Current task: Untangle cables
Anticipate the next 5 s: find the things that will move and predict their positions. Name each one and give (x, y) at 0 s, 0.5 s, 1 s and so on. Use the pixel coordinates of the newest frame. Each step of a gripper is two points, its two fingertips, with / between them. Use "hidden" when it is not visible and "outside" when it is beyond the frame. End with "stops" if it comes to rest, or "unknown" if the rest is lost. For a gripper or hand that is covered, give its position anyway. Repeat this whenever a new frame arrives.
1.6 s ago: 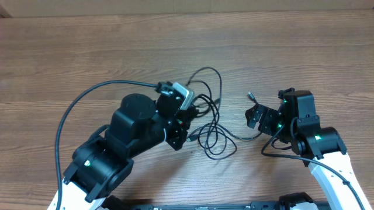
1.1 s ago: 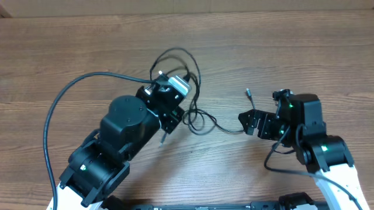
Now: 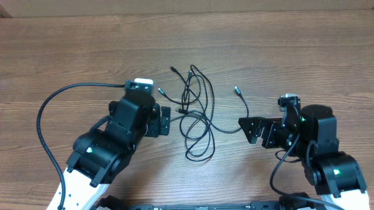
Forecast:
robot's left gripper: (130, 106)/(165, 109) (119, 109)/(154, 108) (122, 112)/(156, 112) (128, 113)/(160, 113) (131, 114)/(163, 114) stops
robot's right gripper: (240, 121)/(264, 120) (222, 111)/(242, 109) (206, 111)/(226, 107) (208, 108)/(229, 103) (209, 107)/(230, 103) (209, 104)/(230, 99) (208, 106)/(226, 103) (206, 103)/(221, 100) (204, 104)/(214, 102) (208, 106)/(208, 106) (221, 89)/(221, 89)

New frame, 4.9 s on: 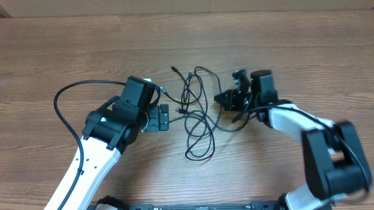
long black cable: (213, 106) (231, 91) (249, 76) (270, 63) (307, 85) (348, 75) hidden (373, 140) (367, 124) (358, 117) (358, 117)
black USB cable: (195, 119) (212, 117) (229, 114) (243, 112) stops
black USB cable: (192, 111) (203, 111) (214, 111) (223, 111) stops
robot's right gripper: (217, 96)/(217, 96) (239, 71)/(239, 71) (274, 52)/(274, 52) (313, 17)/(313, 17) outside outside outside outside outside outside outside

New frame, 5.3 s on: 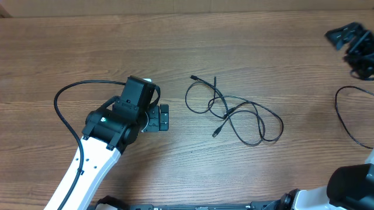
black USB cable: (243, 112) (243, 112) (243, 112) (243, 112) (266, 90) (294, 63) (282, 51) (289, 40) (316, 39) (325, 42) (358, 49)
black USB cable: (223, 111) (223, 111) (223, 111) (223, 111) (231, 102) (241, 92) (238, 96) stops
robot's right gripper: (326, 38)/(345, 57) (296, 80)/(316, 100) (276, 111)/(293, 130) (270, 130)/(279, 142) (276, 117)/(276, 117) (322, 44)/(322, 44) (300, 18)/(300, 18) outside outside outside outside

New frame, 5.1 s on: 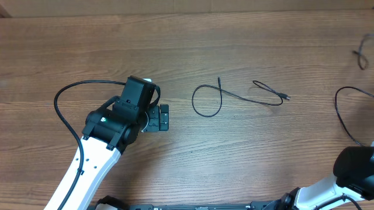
black USB cable: (365, 50) (351, 63) (355, 69) stops
black USB cable: (237, 97) (237, 97) (237, 97) (237, 97) (237, 97) (237, 97) (237, 97) (237, 98) (248, 79) (270, 45) (311, 35)
robot's right gripper: outside outside outside (312, 34)/(333, 49) (271, 66)/(294, 75) (270, 73)/(295, 79) (255, 99)/(276, 101) (262, 107)/(262, 107) (273, 49)/(273, 49) outside outside

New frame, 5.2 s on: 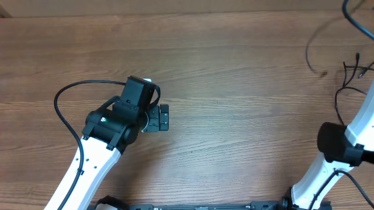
black USB cable: (326, 35) (324, 66) (327, 75) (328, 75) stops
robot's right gripper: outside outside (338, 27)/(366, 41) (318, 38)/(343, 52) (281, 61)/(305, 72) (253, 69)/(284, 73) (220, 73)/(252, 71) (217, 74)/(248, 72) stops

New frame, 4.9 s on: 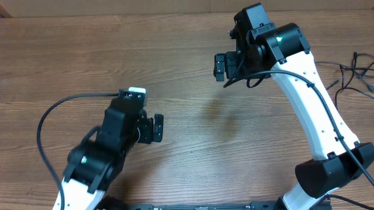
robot's left gripper: (127, 111)/(160, 116) (122, 108)/(154, 113) (111, 100)/(145, 108) (96, 103)/(132, 110) (96, 113)/(130, 117) (104, 123)/(134, 122) stops
robot's right gripper: (217, 74)/(248, 72) (217, 74)/(248, 72) (217, 74)/(248, 72) (217, 74)/(248, 72) (217, 74)/(248, 72) (217, 74)/(248, 72) (217, 74)/(248, 72) (217, 74)/(248, 72) (217, 74)/(248, 72) (217, 73)/(248, 71) (224, 51)/(258, 50)

